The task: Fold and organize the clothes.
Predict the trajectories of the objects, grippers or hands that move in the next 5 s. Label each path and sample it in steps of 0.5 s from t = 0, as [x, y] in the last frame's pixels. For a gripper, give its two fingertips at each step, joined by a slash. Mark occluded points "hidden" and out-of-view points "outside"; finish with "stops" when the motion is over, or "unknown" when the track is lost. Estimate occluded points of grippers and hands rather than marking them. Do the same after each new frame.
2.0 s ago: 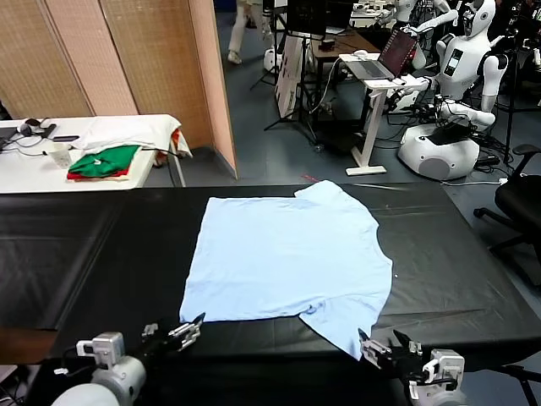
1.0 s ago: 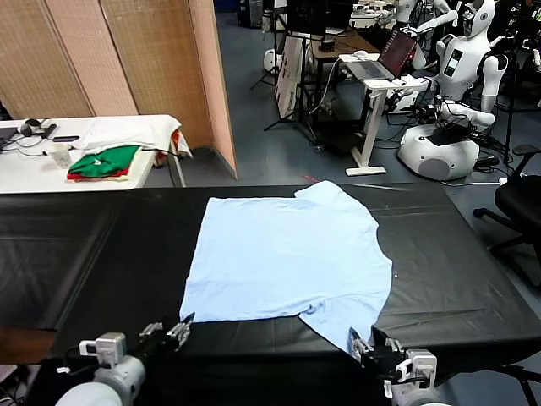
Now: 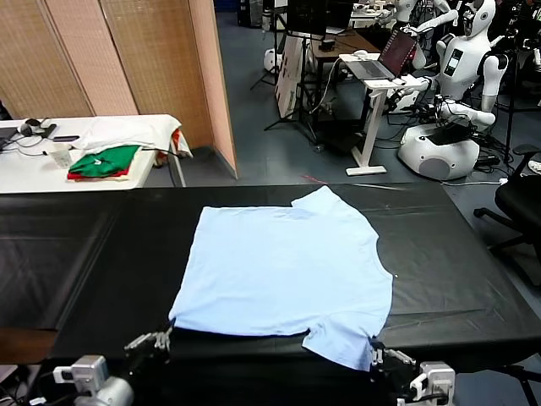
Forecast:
light blue T-shirt: [287, 273] [286, 255] [285, 249] [284, 247] [284, 246] [284, 245] [284, 245] [281, 251] [276, 260] [270, 271] [268, 276]
robot's left gripper: [177, 317]/[180, 317] [182, 275]/[185, 275] [187, 263]/[190, 263] [186, 258]/[189, 258] [169, 263]/[197, 263] [172, 290]/[204, 291] [176, 289]/[202, 288] [186, 292]/[189, 292] [171, 302]/[174, 302] [148, 329]/[175, 332] [149, 292]/[185, 294]
robot's right gripper: [366, 300]/[363, 300] [363, 270]/[360, 270] [355, 254]/[353, 255] [352, 253]/[348, 254] [376, 263]/[344, 269] [385, 278]/[354, 282] [379, 281]/[357, 283] [373, 295]/[370, 295] [375, 307]/[372, 307] [389, 306]/[356, 312] [376, 252]/[343, 258]

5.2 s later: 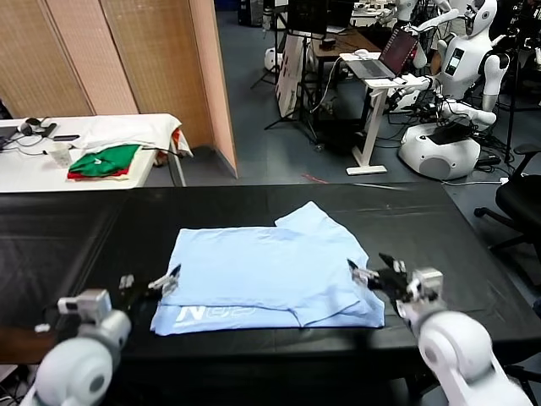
light blue T-shirt: [268, 276] [268, 276] [268, 276] [268, 276] [267, 274] [266, 270] [267, 280] [267, 286] [268, 288] stops
robot's left gripper: [150, 265]/[184, 265] [165, 232]/[194, 232] [169, 223]/[197, 222] [176, 229]/[193, 229] [184, 230]/[186, 230] [176, 224]/[178, 224] [174, 245]/[177, 246] [178, 271]/[181, 272] [166, 275]/[169, 276] [165, 279]/[168, 279] [154, 284]/[178, 289]
robot's right gripper: [369, 234]/[338, 238] [353, 210]/[325, 213] [343, 208]/[317, 211] [333, 212]/[317, 214] [327, 207]/[325, 207] [336, 201]/[333, 201] [342, 238]/[339, 239] [343, 259]/[340, 260] [351, 265]/[348, 266] [350, 273]/[347, 273] [362, 257]/[331, 266]

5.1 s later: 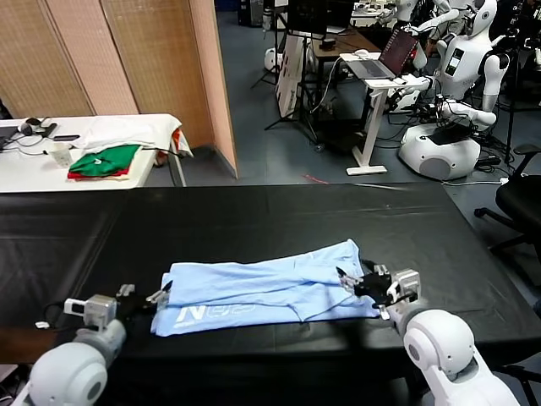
light blue T-shirt: [269, 291] [269, 291] [268, 291] [268, 290] [269, 287] [270, 283] [271, 283] [271, 283] [270, 284] [220, 282] [242, 282]
robot's left gripper: [147, 278]/[180, 283] [160, 260]/[191, 261] [170, 264]/[189, 263] [176, 264]/[179, 264] [186, 252]/[189, 252] [159, 248]/[190, 250] [156, 279]/[186, 276] [171, 283]/[186, 282] [177, 286]/[181, 286] [125, 267]/[130, 268] [183, 265]/[188, 265]
robot's right gripper: [365, 250]/[333, 258] [367, 236]/[337, 239] [361, 240]/[334, 242] [354, 240]/[348, 240] [355, 241]/[347, 241] [375, 243]/[343, 245] [382, 245]/[349, 248] [382, 246]/[349, 249] [383, 244]/[350, 247] [383, 246]/[350, 247] [391, 249]/[357, 251]

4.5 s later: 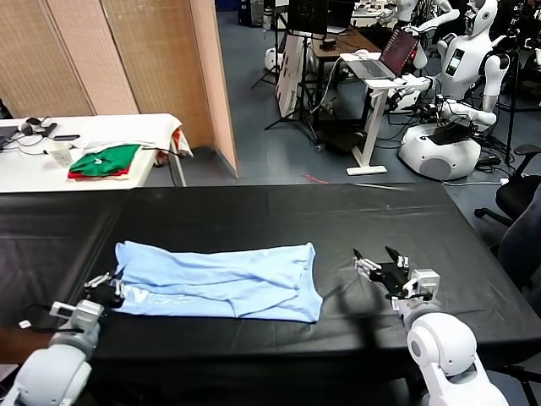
light blue T-shirt: [220, 282] [242, 282] [257, 283] [263, 284] [263, 284] [263, 284] [265, 283] [268, 283] [268, 283] [247, 280] [178, 269]
robot's left gripper: [125, 267]/[130, 268] [183, 265]/[188, 265] [256, 258]/[260, 258] [286, 261]/[290, 262] [294, 266]/[309, 265] [259, 252]/[290, 254] [215, 255]/[246, 258] [203, 271]/[232, 268] [213, 283]/[233, 278] [217, 275]/[220, 274] [152, 255]/[156, 256]
robot's right gripper: [383, 246]/[350, 247] [391, 249]/[357, 251] [408, 266]/[372, 266] [409, 268]/[373, 268] [390, 260]/[355, 265] [348, 263]/[317, 274] [337, 274]/[307, 288] [347, 252]/[315, 259] [354, 244]/[320, 250] [360, 242]/[326, 248] [364, 246]/[330, 251]

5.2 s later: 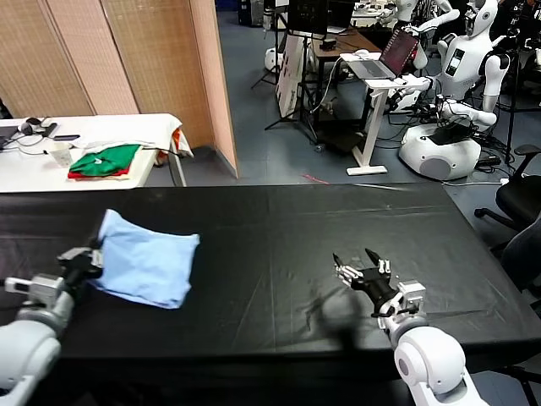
light blue T-shirt: [142, 263] [144, 257] [200, 267] [216, 277] [216, 277] [229, 274] [254, 270] stops
robot's left gripper: [116, 241]/[120, 242] [131, 234]/[135, 235] [226, 254]/[229, 254] [226, 255]/[254, 258] [207, 258]/[238, 261] [195, 264]/[227, 267] [185, 270]/[218, 273] [180, 270]/[214, 272] [168, 276]/[203, 277] [162, 295]/[198, 297] [150, 305]/[189, 306]
robot's right gripper: [362, 248]/[329, 253] [362, 254]/[329, 258] [357, 257]/[324, 261] [323, 273]/[294, 275] [284, 285]/[257, 286] [262, 284]/[256, 284] [294, 264]/[291, 264] [319, 259]/[298, 260] [358, 258]/[326, 263] [392, 263]/[352, 269] [392, 293]/[352, 298]

